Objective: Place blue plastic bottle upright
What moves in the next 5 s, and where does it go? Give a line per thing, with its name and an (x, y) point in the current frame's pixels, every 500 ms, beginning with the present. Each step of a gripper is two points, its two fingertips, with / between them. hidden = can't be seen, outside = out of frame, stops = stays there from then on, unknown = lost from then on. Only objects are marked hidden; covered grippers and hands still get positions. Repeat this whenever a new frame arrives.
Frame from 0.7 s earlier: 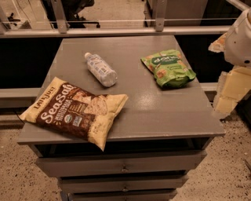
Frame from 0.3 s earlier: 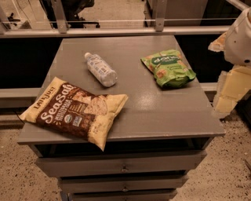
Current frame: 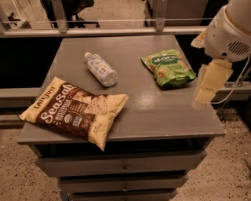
robot gripper: (198, 106)/(193, 44) (146, 93)/(153, 41) (119, 86)/(132, 41) (103, 82)/(121, 42) (87, 78)/(109, 43) (83, 73)/(111, 43) (81, 71)/(112, 45) (81, 71)/(115, 48) (85, 72)/(111, 54) (90, 73)/(106, 60) (90, 70)/(105, 57)

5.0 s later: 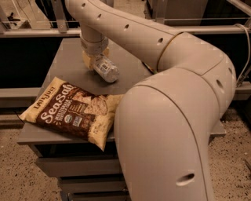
clear plastic bottle with blue label: (102, 66) (106, 60) (109, 55) (108, 47) (104, 45) (100, 45) (95, 46) (96, 53) (96, 60) (100, 62) (103, 63)
robot gripper: (90, 70)/(105, 57) (93, 64)/(108, 51) (94, 59)/(109, 46) (91, 47)/(107, 35) (88, 45)/(105, 32) (86, 47)/(102, 32) (83, 49)/(100, 32) (83, 55)/(99, 38) (83, 60)/(99, 45) (87, 62)/(104, 47) (90, 62)/(107, 48)

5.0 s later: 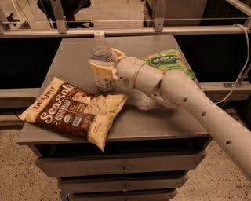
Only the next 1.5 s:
robot gripper: (90, 62)/(107, 48) (86, 70)/(107, 49) (93, 76)/(122, 46) (102, 79)/(138, 42)

